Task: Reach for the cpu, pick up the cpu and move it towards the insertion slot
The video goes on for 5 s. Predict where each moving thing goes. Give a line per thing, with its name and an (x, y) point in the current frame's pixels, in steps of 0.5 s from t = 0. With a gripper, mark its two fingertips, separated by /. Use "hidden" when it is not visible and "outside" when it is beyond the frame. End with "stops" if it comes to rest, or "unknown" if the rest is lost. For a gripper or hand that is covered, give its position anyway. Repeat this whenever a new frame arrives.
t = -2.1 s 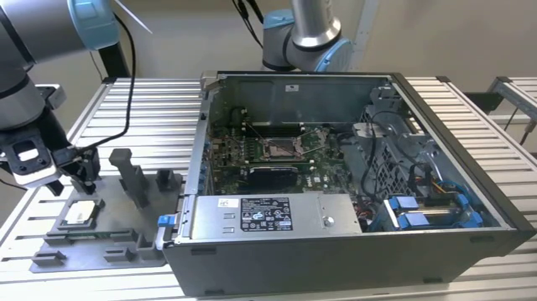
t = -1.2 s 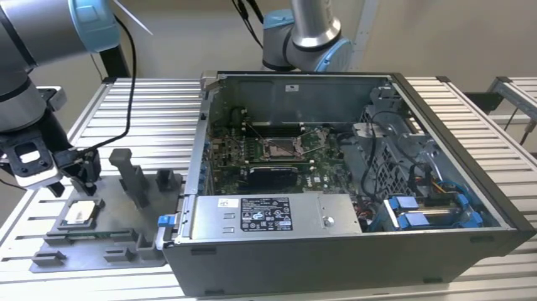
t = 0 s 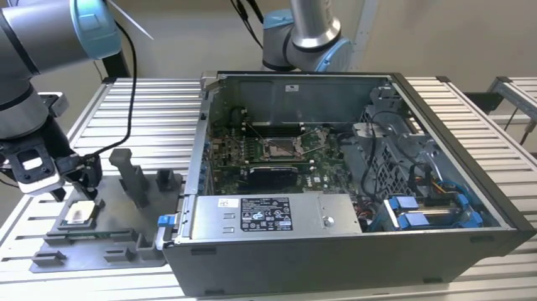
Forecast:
gripper: (97, 191)/(45, 192) (97, 194)/(45, 196) (96, 196)/(45, 197) (97, 197)/(46, 199) (97, 198)/(47, 200) (97, 200)/(47, 201) (97, 201)/(48, 203) (98, 203)/(48, 204) stops

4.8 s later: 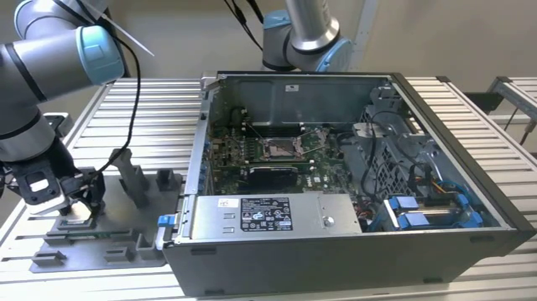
square silver CPU chip: (81, 212) (81, 212) (81, 212) (81, 212) (81, 212) (80, 212) (79, 210) (77, 209) (76, 207) (74, 206) (71, 203)
gripper: (99, 206)/(50, 207) (99, 206)/(50, 207) (99, 206)/(50, 207) (99, 206)/(50, 207) (78, 210)/(78, 210) (78, 210)/(78, 210) (78, 211)/(78, 211) (76, 209)/(76, 209) (75, 207)/(75, 207) (73, 204)/(73, 204) (71, 202)/(71, 202)

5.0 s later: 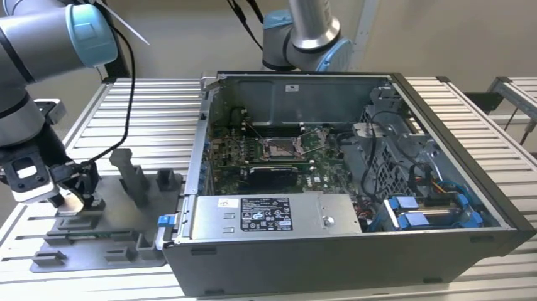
square silver CPU chip: (71, 203) (69, 201) (67, 199) (65, 198) (63, 196) (62, 195) (60, 193) (58, 191) (57, 191) (56, 189) (54, 187)
gripper: (71, 202)/(71, 202) (69, 200)/(69, 200) (68, 198)/(68, 198) (66, 196)/(66, 196) (65, 194)/(65, 194) (63, 193)/(63, 193) (62, 191)/(62, 191) (61, 190)/(61, 190) (60, 189)/(60, 189) stops

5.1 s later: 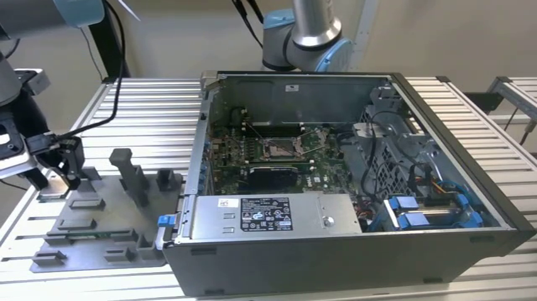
square silver CPU chip: (54, 186) (52, 184) (50, 182) (48, 180) (45, 177) (43, 174) (40, 172) (38, 169) (35, 166) (31, 162) (28, 157)
gripper: (57, 185)/(57, 185) (55, 183)/(55, 183) (53, 181)/(53, 181) (51, 178)/(51, 178) (49, 176)/(49, 176) (47, 173)/(47, 173) (45, 170)/(45, 170) (43, 167)/(43, 167) (41, 165)/(41, 165) (39, 161)/(39, 161) (35, 156)/(35, 156)

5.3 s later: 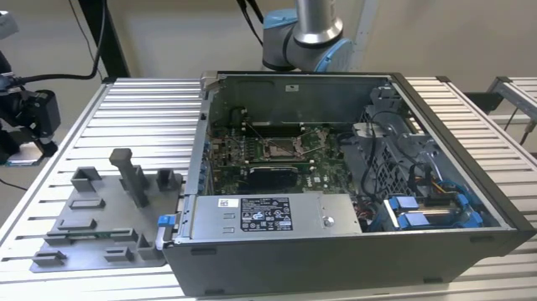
square silver CPU chip: (25, 155) (21, 150) (17, 146) (14, 141) (11, 137) (8, 132) (8, 132) (8, 132) (9, 132) (13, 132) (20, 132)
gripper: (33, 153)/(33, 153) (30, 149)/(30, 149) (26, 144)/(26, 144) (23, 139)/(23, 139) (19, 135)/(19, 135) (16, 131)/(16, 131) (16, 130)/(16, 130) (16, 130)/(16, 130) (16, 130)/(16, 130) (22, 130)/(22, 130) (29, 130)/(29, 130)

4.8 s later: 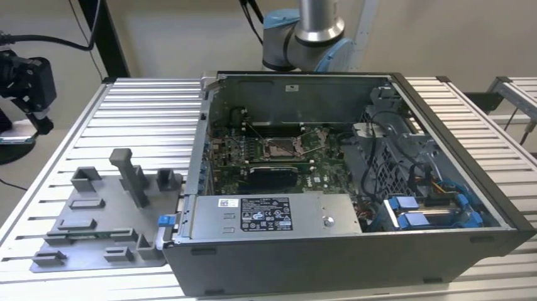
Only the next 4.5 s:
square silver CPU chip: (18, 132) (24, 132) (31, 132) (39, 131) (49, 131) (60, 131) (70, 130) (81, 130) (92, 129) (102, 129)
gripper: (26, 130)/(26, 130) (33, 130)/(33, 130) (40, 130)/(40, 130) (48, 130)/(48, 130) (57, 130)/(57, 130) (66, 130)/(66, 130) (76, 130)/(76, 130) (87, 129)/(87, 129) (98, 129)/(98, 129) (109, 129)/(109, 129)

